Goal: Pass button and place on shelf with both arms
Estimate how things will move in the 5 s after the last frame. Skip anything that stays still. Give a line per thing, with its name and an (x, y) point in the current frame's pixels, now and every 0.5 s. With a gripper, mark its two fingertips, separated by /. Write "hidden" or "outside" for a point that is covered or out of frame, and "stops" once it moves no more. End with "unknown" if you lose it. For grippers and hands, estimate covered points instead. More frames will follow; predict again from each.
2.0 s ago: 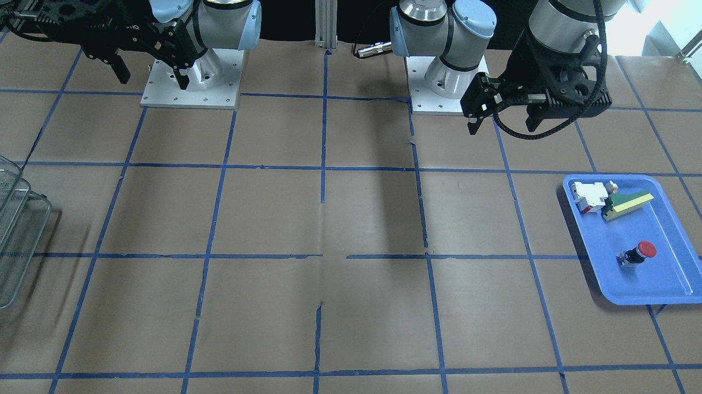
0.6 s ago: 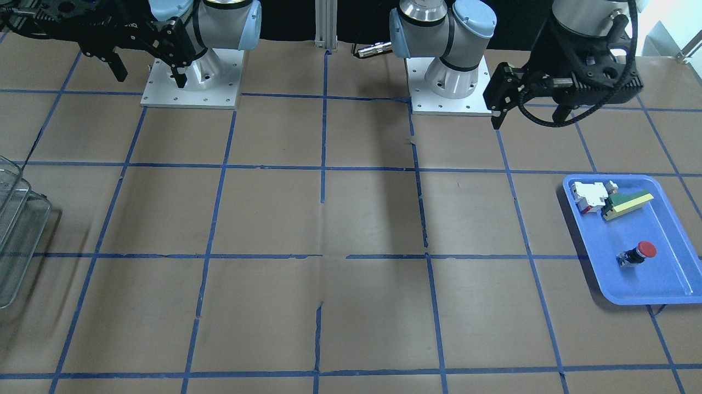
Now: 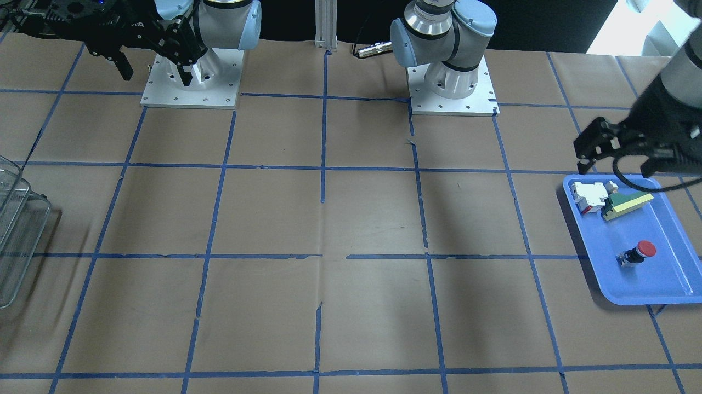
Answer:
red push button: (637, 254) (637, 254) (637, 254) (637, 254) (637, 254) (637, 253) (636, 250) (634, 243) (580, 227) (495, 208) (413, 188)
robot's left gripper: (647, 173)/(588, 170) (701, 238)/(649, 230) outside/(663, 249) (684, 257)/(643, 242) (661, 255)/(622, 243) (659, 256)/(621, 244) (653, 255)/(630, 248) (653, 249)/(636, 244) (596, 227)/(579, 219) (512, 215)/(500, 203) (416, 190)/(411, 177)
robot's right gripper: (187, 84)/(132, 79) (187, 85)/(133, 79) (186, 87)/(132, 81) (184, 90)/(130, 84) (184, 91)/(130, 84) (183, 91)/(129, 84) (181, 91)/(127, 84) (181, 91)/(127, 84) (182, 98)/(137, 81) (210, 118)/(177, 100) (243, 152)/(228, 126)

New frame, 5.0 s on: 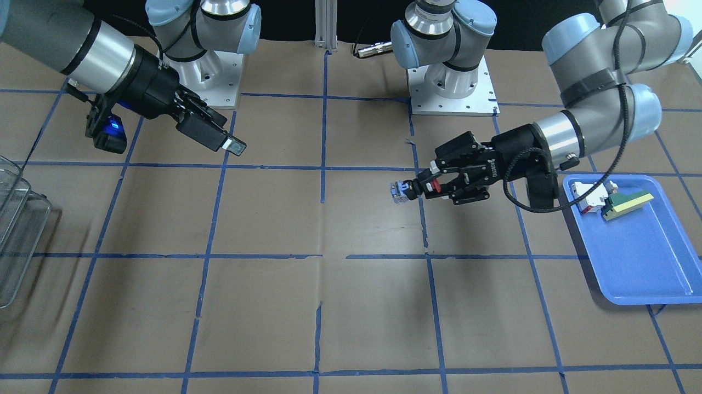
red push button: (416, 189) (377, 165) (338, 140) (328, 133) (327, 133) (327, 132) (327, 132) (326, 131) stops
robot's left gripper: (423, 193)/(417, 180) (350, 150)/(348, 133) (336, 144)/(336, 125) (335, 140)/(335, 119) (334, 142)/(334, 121) (334, 142)/(334, 121) (333, 142)/(334, 122) (332, 141)/(333, 121) stops
robot's right gripper: (242, 150)/(225, 125) (232, 167)/(235, 128) (235, 178)/(244, 131) (261, 158)/(267, 116) (286, 139)/(291, 99) (302, 139)/(305, 97) (303, 141)/(306, 96) (302, 145)/(305, 102) (305, 147)/(307, 103) (306, 146)/(308, 103) (310, 141)/(312, 107)

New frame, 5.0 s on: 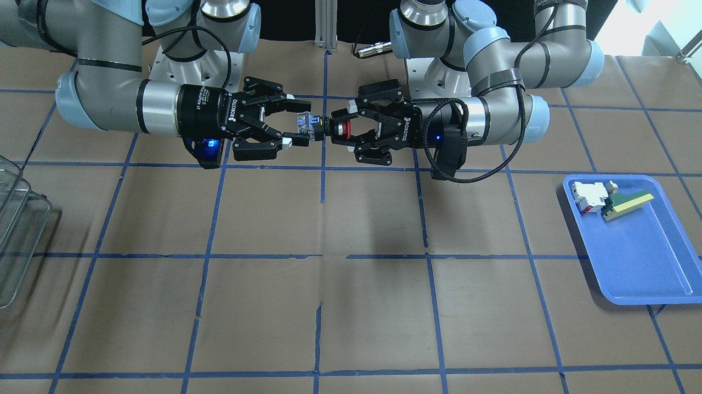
red push button: (324, 127) (324, 126) (323, 126) (311, 127) (244, 141) (177, 155) (132, 164) hidden hidden hidden hidden
robot's left gripper: (331, 137)/(331, 117) (331, 137)/(331, 117) (332, 143)/(333, 117) (342, 149)/(344, 102) (369, 167)/(365, 127) (430, 220)/(414, 203) (489, 224)/(453, 221) (520, 170)/(468, 172) (544, 142)/(491, 146) (540, 148)/(488, 152) (539, 148)/(487, 151)
robot's right gripper: (309, 142)/(311, 106) (312, 130)/(313, 113) (311, 129)/(313, 113) (304, 133)/(305, 117) (248, 150)/(251, 134) (183, 161)/(185, 147) (87, 164)/(79, 155) outside outside outside outside

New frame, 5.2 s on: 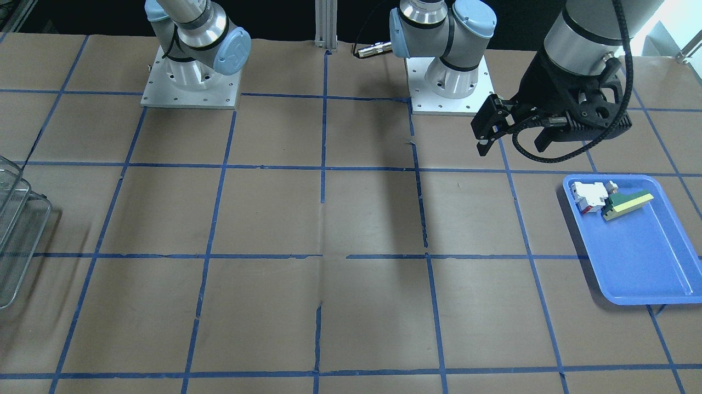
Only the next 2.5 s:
robot's right gripper: outside outside outside (155, 122)/(98, 112) (192, 114)/(139, 106) (195, 107)/(141, 101)

